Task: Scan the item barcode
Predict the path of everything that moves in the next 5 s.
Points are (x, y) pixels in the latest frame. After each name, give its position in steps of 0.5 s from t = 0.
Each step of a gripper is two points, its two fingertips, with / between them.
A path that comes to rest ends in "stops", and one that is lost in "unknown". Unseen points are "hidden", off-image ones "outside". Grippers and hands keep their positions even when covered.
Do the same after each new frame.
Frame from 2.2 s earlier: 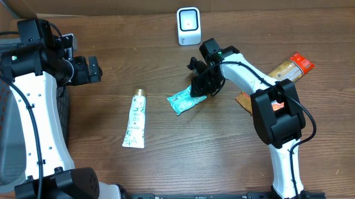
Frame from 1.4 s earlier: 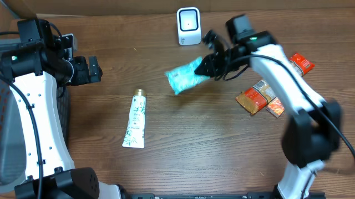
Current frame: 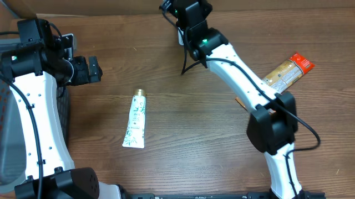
teal wipes packet: hidden (192, 3) (192, 4) (195, 13) (239, 45) (271, 74) (272, 82) stops
right gripper: (191, 2)/(195, 3) (190, 3)/(195, 3) (190, 6)/(194, 6) (195, 12)/(200, 14) (247, 43)/(249, 47) (279, 73)/(281, 76) (279, 69)/(294, 79) (250, 55)/(267, 64) (189, 64)/(203, 72) (155, 79)/(165, 89) (146, 87)/(153, 99)

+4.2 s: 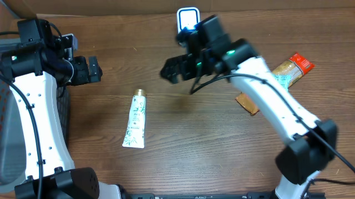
white tube with gold cap: (136, 119) (136, 119) (136, 119) (141, 120) (164, 123) (181, 124) (188, 120) (195, 117) stops
right gripper: (161, 74)/(173, 82) (152, 82)/(160, 93) (142, 90)/(148, 104) (139, 98)/(142, 113) (157, 102)/(162, 115) (172, 102)/(178, 113) (181, 97)/(187, 105) (182, 94)/(189, 102) (163, 101)/(174, 113) (170, 103)/(181, 111) (177, 104)/(188, 107)

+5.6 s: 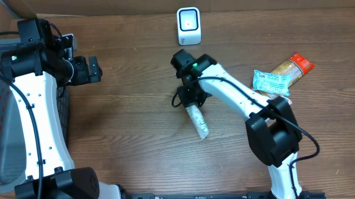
white tube with gold cap: (195, 114) (188, 118) (192, 119) (190, 118) (187, 118) (186, 116) (196, 98) (202, 94) (207, 72) (217, 39) (212, 16)
right gripper: (185, 105)/(195, 103) (181, 105)/(185, 108) (191, 107)/(194, 110) (190, 110)/(192, 114) (187, 114)/(188, 118) (184, 114)/(185, 118) (194, 100)/(195, 103) (199, 97)/(201, 100) (204, 75)/(206, 78) (214, 38)/(217, 40) (211, 13)/(215, 16)

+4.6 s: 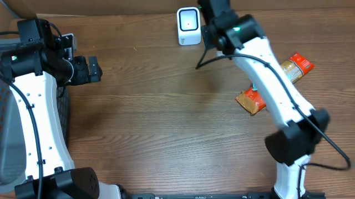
white tube with gold cap: (220, 30) (209, 11) (206, 10) (208, 16) (217, 31) (242, 58) (266, 85) (269, 100) (270, 112) stops
right gripper: (216, 28)/(220, 29) (209, 8)/(213, 11) (203, 10)/(210, 12) (203, 16)/(211, 18) (212, 27)/(219, 32) (237, 53)/(243, 57) (263, 78)/(267, 83) (270, 81)/(277, 87) (274, 82)/(284, 91) (274, 102)/(283, 122) (273, 103)/(282, 123)

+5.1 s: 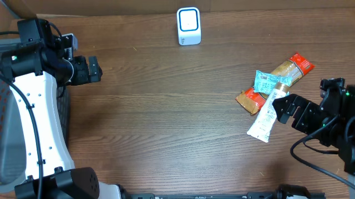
right gripper: (273, 102)/(282, 122) (293, 84)/(326, 96) (296, 88)/(330, 96) (286, 101)/(316, 106) (280, 105)/(308, 110) (278, 106)/(306, 112) stops

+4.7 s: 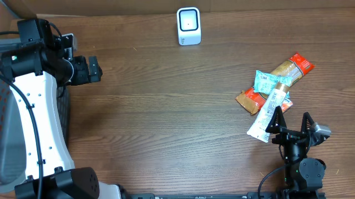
left gripper: (101, 73)/(67, 73) (102, 73)/(67, 73) (104, 74)/(68, 74) (120, 81)/(81, 78) (155, 89)/(112, 79) (187, 107)/(146, 86) (197, 109)/(157, 86) (208, 112)/(168, 86) (215, 99)/(175, 75) (221, 82)/(181, 60) (195, 60)/(155, 48)

